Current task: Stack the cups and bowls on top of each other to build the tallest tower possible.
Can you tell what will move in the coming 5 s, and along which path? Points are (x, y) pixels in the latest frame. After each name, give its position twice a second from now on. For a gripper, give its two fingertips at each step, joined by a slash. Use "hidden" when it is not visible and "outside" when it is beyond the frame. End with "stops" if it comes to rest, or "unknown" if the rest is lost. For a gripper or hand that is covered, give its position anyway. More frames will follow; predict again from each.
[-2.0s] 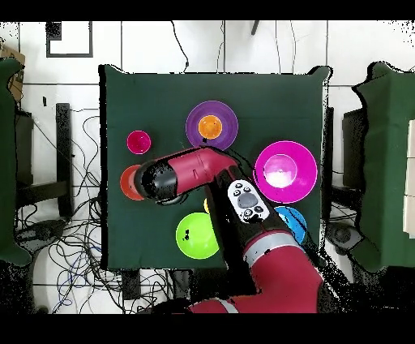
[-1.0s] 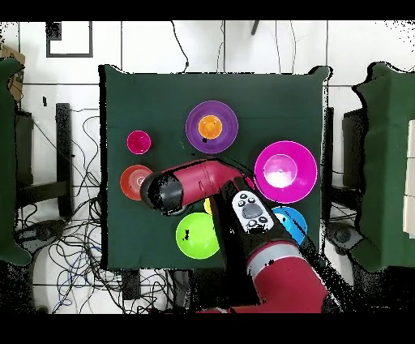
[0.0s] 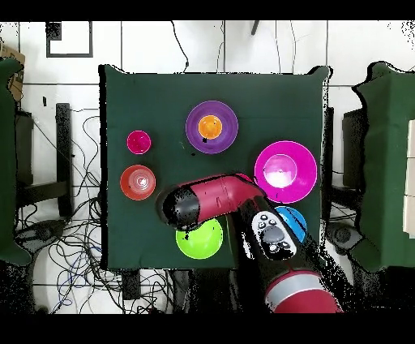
gripper: (181, 206)/(194, 202) (171, 234)/(184, 234) (171, 240)/(184, 242) (175, 239)/(188, 242) (177, 237)/(189, 239) (176, 239)/(188, 241) (176, 240)/(188, 242) (177, 234)/(189, 237) (178, 230)/(190, 232) (175, 232)/(187, 234) (173, 233)/(185, 235)

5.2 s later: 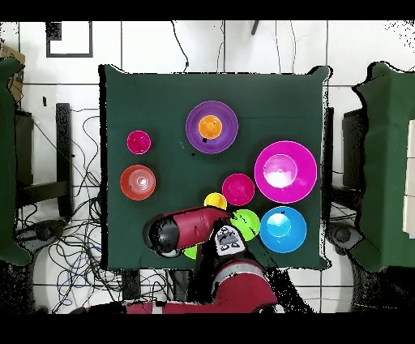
large green bowl: (200, 236) (201, 236) (201, 235) (200, 235) (200, 235) (202, 232) (207, 228) (207, 228) (206, 228) (213, 213) (219, 188)
yellow cup: (215, 204) (215, 204) (215, 204) (215, 204) (215, 204) (215, 201) (212, 187) (209, 178) (207, 177) hidden hidden
gripper: (173, 233)/(185, 235) (176, 231)/(188, 233) (173, 231)/(184, 232) (177, 234)/(181, 234) (180, 232)/(181, 232) (181, 229)/(181, 229) (182, 226)/(182, 226) (183, 224)/(183, 224) (181, 226)/(181, 226) (191, 205)/(191, 205) (196, 182)/(196, 182)

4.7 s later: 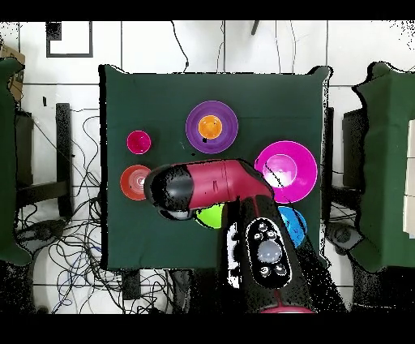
large green bowl: (218, 202) (219, 179) (220, 159) (219, 148) (218, 142) (217, 138) (217, 135) (216, 136) (213, 137) stops
gripper: (193, 199)/(193, 199) (196, 177)/(196, 177) (195, 158)/(195, 158) (195, 144)/(195, 144) (194, 133)/(194, 133) (196, 128)/(196, 128) (197, 125)/(197, 125) (196, 125)/(196, 125) (192, 130)/(192, 130) stops

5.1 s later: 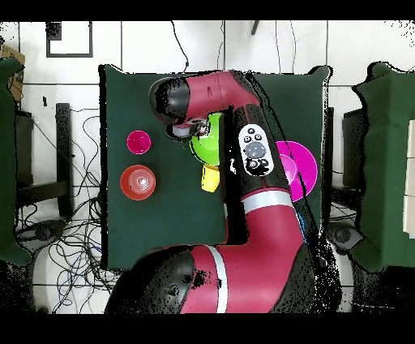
large green bowl: (215, 139) (215, 139) (212, 139) (210, 137) (212, 134) (215, 130) (208, 136) (204, 137) (205, 137) (207, 136) (209, 134)
gripper: (194, 132)/(194, 132) (194, 134)/(194, 134) (191, 131)/(191, 131) (190, 132)/(190, 132) (191, 129)/(191, 129) (193, 128)/(193, 128) (189, 130)/(189, 130) (183, 129)/(183, 129) (185, 129)/(185, 129) (188, 130)/(188, 130) (188, 130)/(188, 130)

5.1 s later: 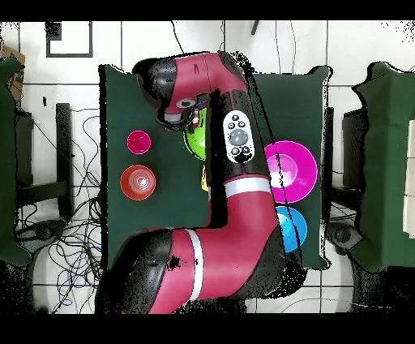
large green bowl: (209, 134) (213, 131) (213, 130) (215, 129) (218, 130) (225, 124) (228, 118) stops
gripper: (189, 130)/(189, 130) (190, 131)/(190, 131) (191, 130)/(191, 130) (190, 132)/(190, 132) (195, 136)/(195, 136) (189, 136)/(202, 135) (188, 136)/(202, 135) (188, 137)/(202, 136) (187, 137)/(200, 136) (203, 143)/(217, 142) (220, 152)/(233, 152)

